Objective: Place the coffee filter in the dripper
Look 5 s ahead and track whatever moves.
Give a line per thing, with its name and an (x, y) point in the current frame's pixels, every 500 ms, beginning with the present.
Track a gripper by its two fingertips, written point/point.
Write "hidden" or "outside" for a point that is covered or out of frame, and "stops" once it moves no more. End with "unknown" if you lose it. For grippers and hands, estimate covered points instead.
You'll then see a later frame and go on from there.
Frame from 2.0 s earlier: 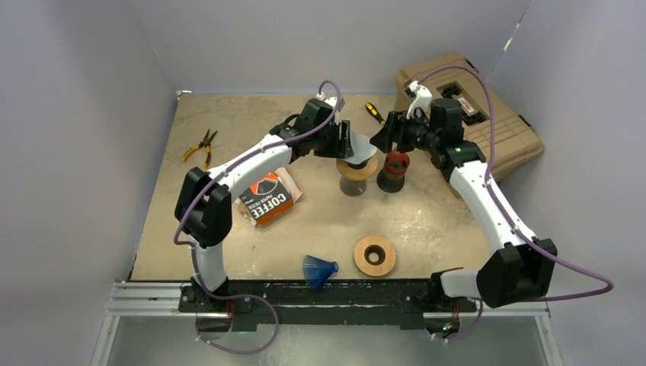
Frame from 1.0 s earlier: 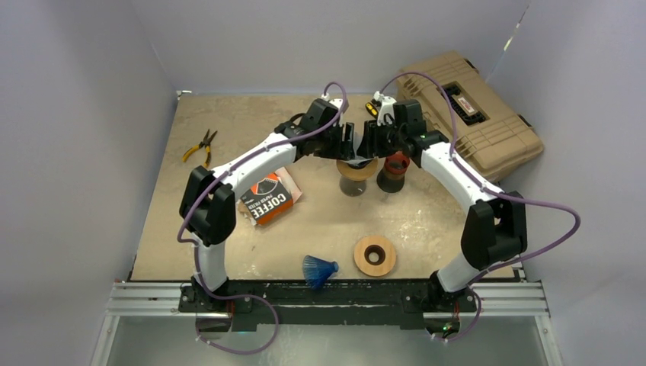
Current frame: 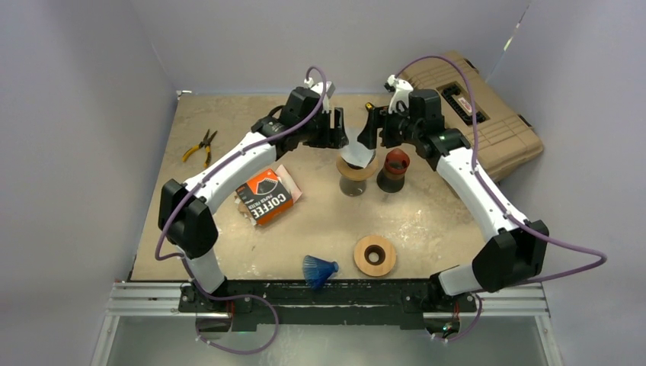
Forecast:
robot's left gripper: (327, 140)/(347, 141) (325, 142)/(344, 144) (330, 145)/(347, 146) (331, 147)/(348, 149) (329, 147)/(345, 148) (328, 147)/(345, 149) (327, 147)/(346, 148) (328, 133)/(349, 135) (298, 140)/(323, 144) (277, 193)/(301, 195) (277, 203)/(301, 203)
robot's right gripper: (359, 138)/(379, 134) (363, 139)/(381, 136) (360, 146)/(373, 144) (361, 148)/(366, 147) (361, 147)/(363, 146) (362, 146)/(373, 144) (365, 143)/(381, 140) (367, 137)/(385, 134) (384, 133)/(407, 131) (380, 193)/(401, 196) (382, 229)/(403, 240)

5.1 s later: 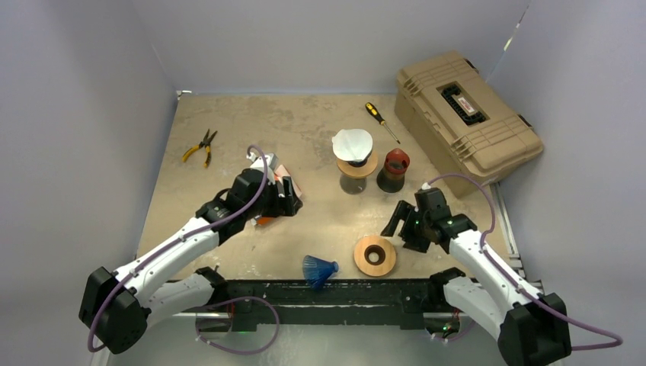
wooden ring holder: (374, 256) (374, 256) (374, 256) (368, 256) (361, 253) (365, 235) (375, 209) (385, 182) (406, 160) (401, 144) (397, 152)
robot's right gripper: (382, 233)/(403, 244) (379, 240)/(399, 250) (378, 244)/(396, 253) (368, 251)/(386, 256) (368, 252)/(378, 254) (365, 234)/(376, 237) (365, 203)/(375, 206) (396, 183)/(407, 188) (417, 161)/(428, 167) (411, 144)/(421, 150) (404, 155)/(413, 161)

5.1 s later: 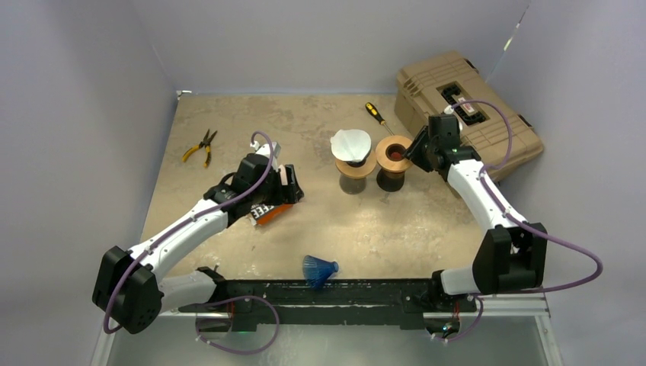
robot's right gripper: (404, 155)/(413, 160) (404, 155)/(414, 160) (405, 151)/(423, 160) (401, 127)/(420, 134) (385, 120)/(398, 124) (383, 134)/(397, 137) (385, 139)/(398, 142) (387, 141)/(401, 143) (389, 145)/(402, 148) (390, 148)/(403, 150) (386, 136)/(400, 138)

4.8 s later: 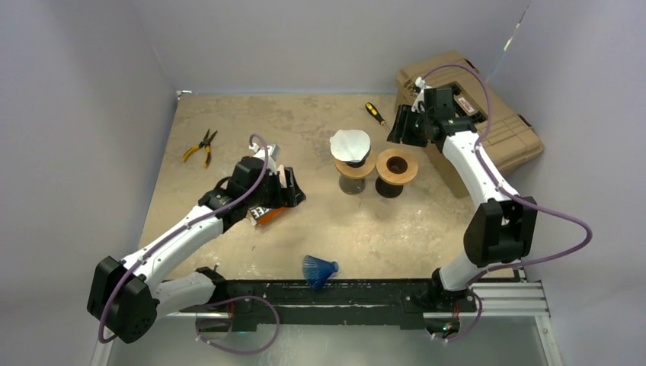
wooden ring holder: (397, 166) (397, 166) (397, 169) (397, 174) (398, 182) (400, 190) stops
blue ribbed cone dripper: (319, 271) (319, 271) (319, 271) (319, 271) (319, 271) (319, 271) (319, 271) (331, 263) (325, 233) hidden (352, 215)
dark carafe with red rim: (392, 178) (392, 178) (392, 180) (392, 185) (393, 193) (395, 201) stops
robot's left gripper: (283, 197)/(304, 196) (283, 197)/(304, 197) (283, 199)/(304, 199) (286, 198)/(306, 197) (288, 196)/(307, 195) (302, 221)/(319, 222) (309, 264)/(325, 264) (334, 259)/(338, 260) (333, 231)/(334, 232) (332, 221)/(333, 223) (350, 232)/(350, 234)
robot's right gripper: (389, 139)/(403, 141) (378, 142)/(392, 143) (375, 148)/(389, 149) (378, 154)/(393, 155) (381, 163)/(396, 163) (384, 164)/(400, 165) (385, 157)/(403, 158) (385, 158)/(403, 159) (383, 157)/(404, 158) (371, 165)/(392, 164) (362, 185)/(376, 182)

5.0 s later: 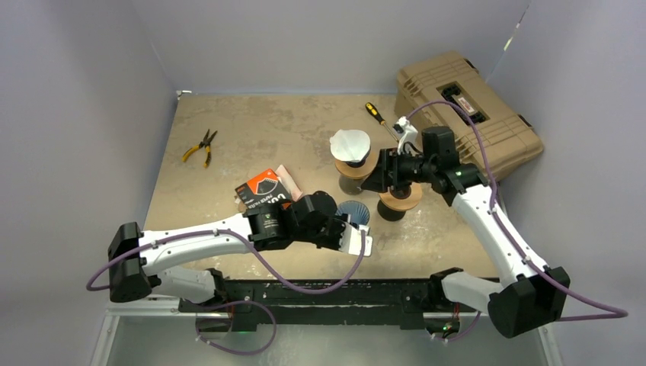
blue ribbed cone dripper: (352, 215) (355, 214) (352, 207) (349, 200) (346, 194) (347, 192) (361, 181) (388, 170) (396, 171) (404, 173) (402, 177)
robot's left gripper: (350, 232)/(350, 234) (353, 232)/(353, 233) (349, 226)/(348, 228) (342, 185)/(349, 220) (308, 170)/(333, 196) (273, 167)/(304, 176) (275, 185)/(303, 188) (283, 189)/(309, 194) stops
robot's right gripper: (362, 186)/(375, 183) (352, 202)/(364, 198) (356, 202)/(356, 202) (356, 196)/(356, 196) (352, 179)/(352, 179) (354, 184)/(354, 184) (373, 170)/(373, 170) (407, 162)/(407, 162) (421, 165)/(421, 165) (420, 169)/(420, 169) (415, 172)/(416, 172)

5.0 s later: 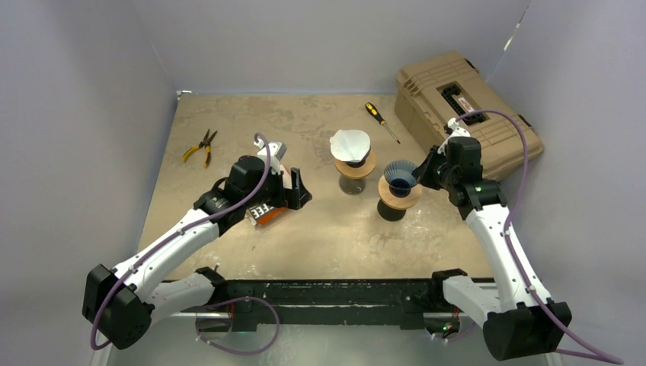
robot's left gripper: (285, 191)/(311, 196) (285, 190)/(311, 196) (286, 189)/(312, 195) (283, 188)/(310, 192) (263, 186)/(292, 186) (238, 188)/(270, 182) (222, 205)/(248, 190) (219, 215)/(234, 196) stops
robot's right gripper: (415, 172)/(415, 172) (412, 171)/(421, 174) (416, 177)/(424, 180) (417, 181)/(426, 183) (417, 158)/(438, 161) (392, 154)/(413, 150) (336, 167)/(354, 156) (273, 202)/(289, 191) (256, 198)/(276, 189) (261, 187)/(282, 181) (261, 190)/(280, 185)

